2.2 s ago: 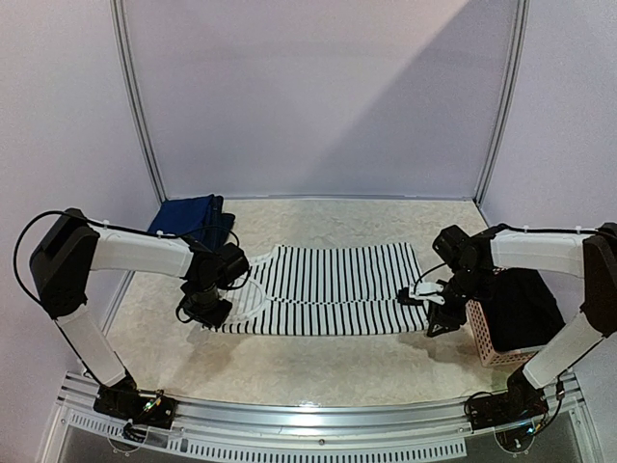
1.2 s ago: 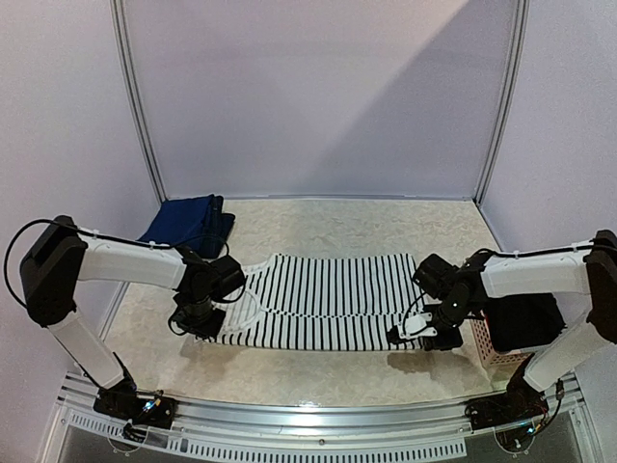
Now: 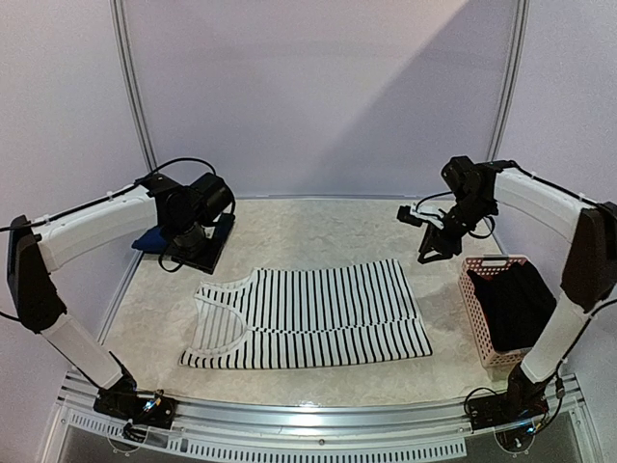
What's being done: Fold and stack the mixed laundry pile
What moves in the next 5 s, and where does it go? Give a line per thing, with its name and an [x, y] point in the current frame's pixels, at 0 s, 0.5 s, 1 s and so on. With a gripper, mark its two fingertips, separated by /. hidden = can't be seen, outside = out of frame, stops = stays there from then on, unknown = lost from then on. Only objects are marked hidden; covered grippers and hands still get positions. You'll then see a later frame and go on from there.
robot's left gripper: [195, 263]/[213, 269] [199, 258]/[215, 264] [242, 258]/[255, 264] [252, 260]/[263, 264] [256, 266]/[264, 269] [256, 265]/[260, 266] [256, 269]/[261, 271] [259, 272]/[259, 272] [257, 261]/[257, 261] [256, 265]/[256, 265] [255, 276]/[255, 276]
robot's right gripper: [420, 262]/[421, 253] [398, 262]/[402, 254] [393, 264]/[396, 258] [397, 265]/[397, 265] [398, 265]/[398, 265] [399, 266]/[399, 265] [399, 266]/[399, 265] [400, 268]/[401, 267] [407, 259]/[407, 259] [411, 254]/[411, 253] [418, 270]/[418, 269]

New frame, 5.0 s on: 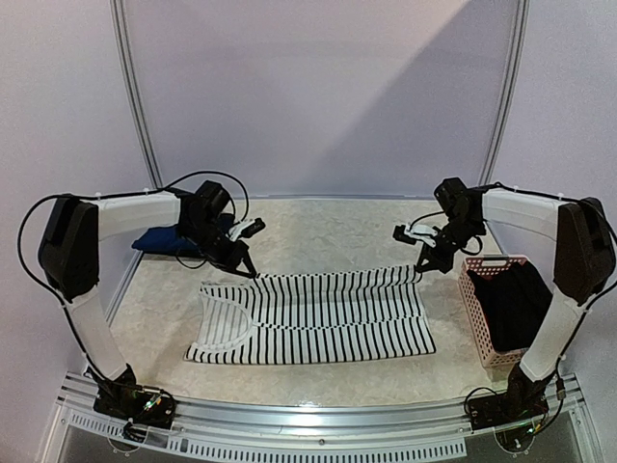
black and white striped tank top: [311, 318] [311, 327] [315, 312] [315, 306] [313, 307] [313, 312] stops
robot's left gripper: [255, 276]/[255, 276] [253, 297]/[254, 297] [260, 281]/[260, 281] [264, 255]/[264, 255] [259, 267]/[259, 267] [263, 279]/[263, 279] [262, 294]/[262, 295] [261, 293]/[261, 293] [252, 292]/[258, 295] [239, 286]/[246, 289] [218, 274]/[226, 275]
robot's right gripper: [418, 270]/[418, 269] [420, 299]/[420, 298] [411, 267]/[412, 266] [405, 251]/[405, 251] [410, 264]/[410, 263] [416, 277]/[416, 276] [419, 288]/[419, 287] [417, 284]/[417, 283] [424, 303]/[424, 294] [406, 280]/[409, 272] [404, 291]/[407, 283]

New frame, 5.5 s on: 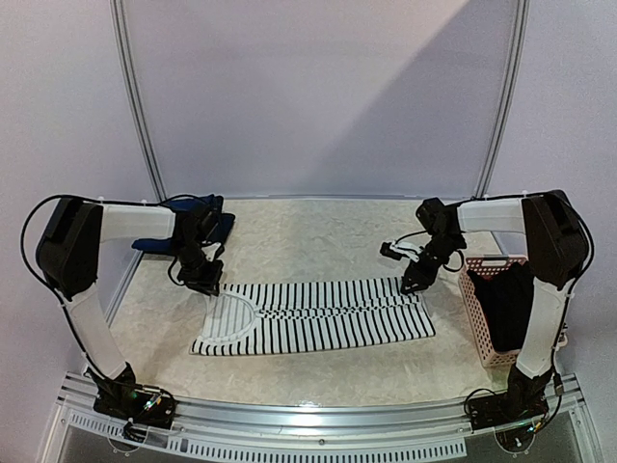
black and white striped tank top: [313, 316] [315, 310] [320, 308] [327, 308] [333, 309] [338, 312] [342, 312] [340, 293] [334, 284] stops
robot's left gripper: [211, 293]/[218, 294] [210, 293]/[217, 294] [232, 256]/[238, 256] [244, 242]/[254, 244] [245, 313]/[255, 314] [232, 318]/[244, 314] [251, 307]/[252, 306] [271, 247]/[273, 246] [261, 225]/[270, 226] [330, 330]/[333, 342] [337, 349]/[338, 362]
robot's right gripper: [404, 292]/[407, 284] [406, 293]/[410, 286] [425, 310]/[428, 303] [420, 281]/[424, 271] [422, 293]/[423, 291] [430, 315]/[434, 310] [437, 304]/[443, 297] [441, 295]/[447, 287] [430, 316]/[432, 306] [419, 339]/[415, 323] [411, 341]/[405, 325]

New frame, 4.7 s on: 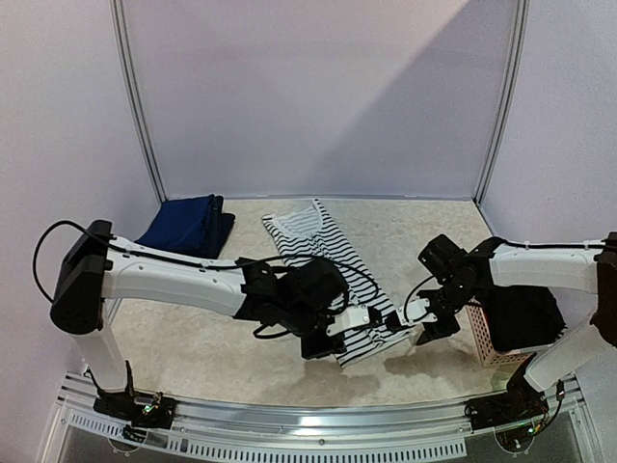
black and white striped tank top: [334, 284] [334, 285] [335, 293] [336, 293] [334, 293] [332, 295] [329, 296] [327, 292] [327, 285] [325, 278] [324, 269]
robot's left gripper: [342, 339]/[344, 352] [328, 347]/[329, 360] [326, 370]/[323, 384] [334, 378]/[331, 390] [331, 381]/[331, 381] [317, 382]/[317, 383] [315, 382]/[315, 383] [312, 375]/[312, 375] [302, 341]/[302, 342] [291, 294]/[291, 294] [288, 256]/[288, 256]
robot's right gripper: [418, 344]/[411, 326] [407, 335]/[406, 332] [418, 371]/[410, 358] [422, 365]/[413, 325] [425, 367]/[417, 346] [410, 373]/[399, 352] [398, 377]/[388, 360] [391, 362]/[390, 361] [387, 329]/[387, 328] [377, 288]/[377, 287] [366, 251]/[366, 251]

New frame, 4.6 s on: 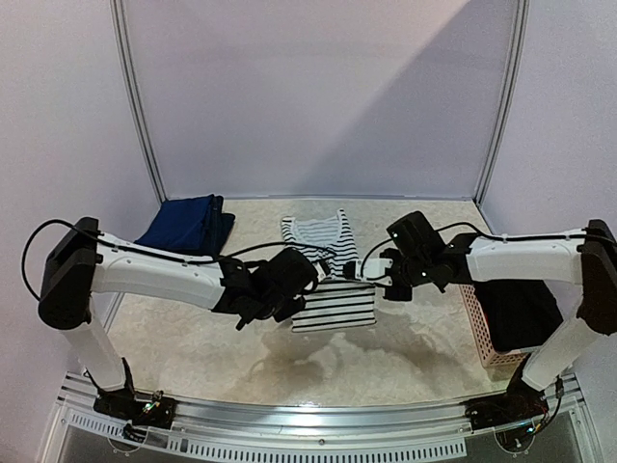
black and white striped tank top: [324, 275] [324, 269] [324, 263] stops
robot's left gripper: [289, 286]/[289, 286] [287, 256]/[287, 256] [283, 256]/[283, 256] [271, 252]/[278, 258] [302, 275]/[307, 286] [304, 304]/[307, 314] [297, 308]/[300, 317] [295, 299]/[297, 310] [298, 303]/[299, 313] stops
robot's right gripper: [374, 281]/[374, 280] [364, 251]/[364, 250] [357, 249]/[357, 249] [363, 254]/[367, 243] [377, 280]/[376, 265] [368, 310]/[365, 295] [367, 312]/[363, 298] [364, 302]/[363, 298] stops

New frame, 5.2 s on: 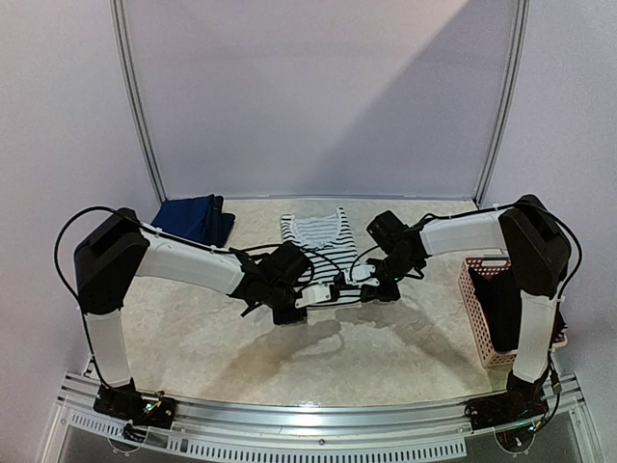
black and white striped tank top: [323, 261] [321, 266] [317, 278] [311, 287] [308, 290] [309, 287] [311, 277] [311, 261] [309, 249] stops
robot's left gripper: [301, 302]/[303, 314] [301, 308]/[301, 308] [298, 300]/[298, 300] [283, 332]/[283, 332] [281, 338]/[281, 338] [279, 334]/[279, 334] [277, 293]/[277, 293] [276, 230]/[276, 230] [276, 216]/[280, 219] [254, 219]/[271, 223] [255, 245]/[271, 240]
robot's right gripper: [363, 301]/[363, 298] [366, 302]/[366, 299] [376, 293]/[375, 288] [368, 351]/[363, 336] [354, 348]/[351, 333] [348, 339]/[348, 338] [349, 286]/[349, 285] [346, 231]/[346, 230] [335, 217]/[340, 209] [339, 224]/[347, 215] [327, 253]/[334, 249]

